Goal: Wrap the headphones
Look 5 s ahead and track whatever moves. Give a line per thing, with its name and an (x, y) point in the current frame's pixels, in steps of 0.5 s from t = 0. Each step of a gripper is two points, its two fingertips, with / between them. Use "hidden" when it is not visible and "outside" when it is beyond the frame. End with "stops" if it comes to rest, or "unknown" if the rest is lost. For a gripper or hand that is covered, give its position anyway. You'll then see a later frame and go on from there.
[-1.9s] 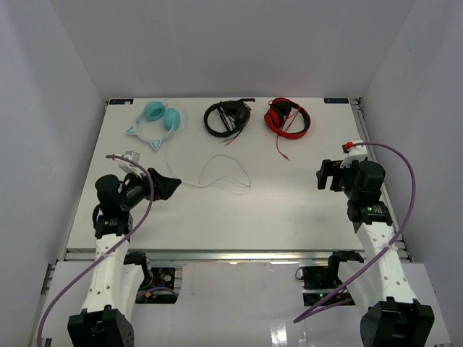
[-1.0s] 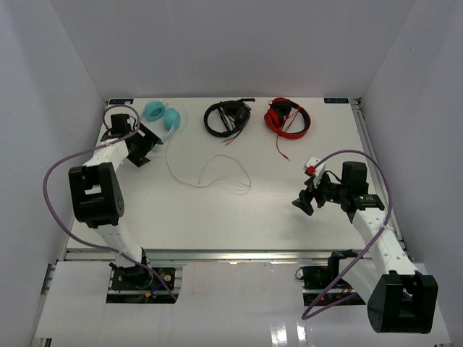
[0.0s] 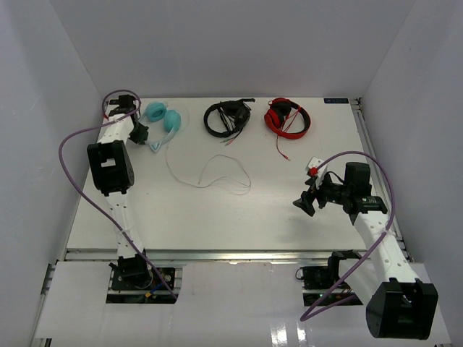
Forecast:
teal cat-ear headphones with white cable: (156, 126) (167, 139) (199, 155) (224, 153) (224, 127) (217, 108) (211, 103) (210, 104) (204, 104) (184, 115) (202, 162)
robot's left gripper: (143, 143)/(144, 142) (135, 152)/(137, 150) (183, 166)/(184, 165) (204, 155)/(206, 155) (207, 136)/(208, 135) (202, 117)/(203, 115) (197, 113)/(198, 112) (194, 116)/(195, 115) (193, 117)/(194, 116) (161, 123)/(163, 122) (172, 159)/(174, 159)
robot's right gripper: (293, 202)/(305, 183) (292, 208)/(300, 185) (277, 184)/(281, 159) (259, 196)/(252, 170) (241, 197)/(231, 172) (223, 201)/(211, 181) (222, 202)/(217, 176) (219, 188)/(219, 168) (198, 198)/(197, 193) (242, 176)/(243, 176) (317, 125)/(318, 125)

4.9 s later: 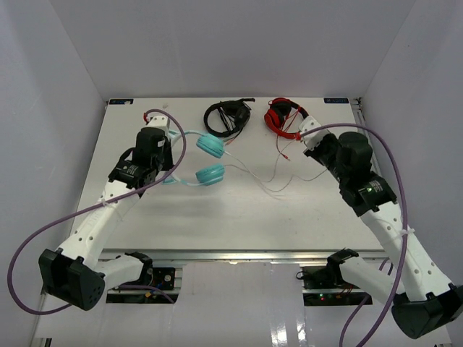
teal cat-ear headphones with white cable: (197, 158) (233, 188) (259, 199) (258, 183) (270, 150) (279, 129) (280, 111) (256, 92) (233, 90) (238, 114) (247, 167)
robot's left gripper: (168, 157)/(171, 157) (219, 181)/(221, 183) (241, 179)/(242, 180) (232, 168)/(234, 169) (244, 140)/(246, 141) (247, 127)/(249, 127) (253, 112)/(255, 112) (225, 93)/(228, 92) (198, 100)/(201, 99) (203, 116)/(205, 115) (221, 172)/(223, 172)
robot's right gripper: (316, 136)/(316, 136) (277, 117)/(277, 116) (281, 136)/(281, 136) (288, 134)/(288, 133) (272, 154)/(272, 154) (269, 158)/(271, 151) (257, 178)/(259, 165) (250, 199)/(250, 199) (255, 182)/(255, 182) (270, 186)/(270, 186) (296, 144)/(296, 143)

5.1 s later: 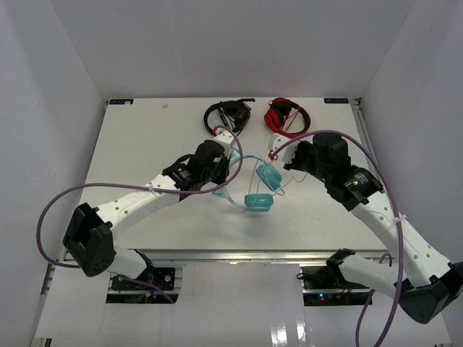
teal cat-ear headphones with white cable: (250, 182) (252, 185) (260, 174) (269, 142) (267, 110) (243, 88) (221, 99) (242, 179) (248, 185) (242, 192) (232, 185)
robot's left gripper: (226, 172)/(228, 172) (230, 172)/(232, 173) (236, 164)/(238, 165) (242, 131)/(244, 132) (240, 113)/(243, 113) (219, 98)/(221, 97) (186, 101)/(189, 100) (218, 163)/(220, 163) (229, 171)/(231, 172) (223, 181)/(225, 181) (208, 190)/(210, 189)
robot's right gripper: (293, 147)/(293, 146) (282, 158)/(282, 157) (261, 176)/(261, 174) (256, 178)/(255, 171) (255, 180)/(254, 174) (248, 191)/(248, 190) (244, 177)/(245, 177) (273, 154)/(273, 153) (275, 164)/(276, 163) (255, 183)/(255, 183) (246, 188)/(246, 188)

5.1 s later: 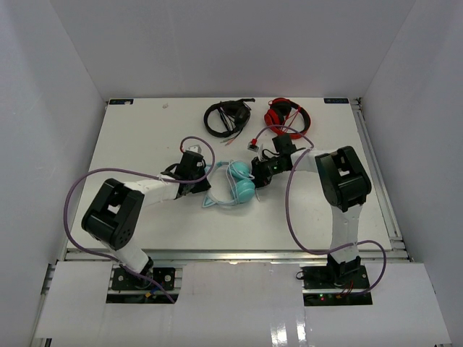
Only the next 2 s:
robot's left gripper: (208, 186)/(210, 186) (210, 184)/(212, 184) (208, 186)/(217, 183) (202, 164)/(222, 162) (173, 179)/(194, 189)
robot's right gripper: (245, 188)/(246, 187) (250, 183)/(256, 178) (262, 181)/(274, 174) (281, 175)/(297, 165) (304, 169)/(327, 160)

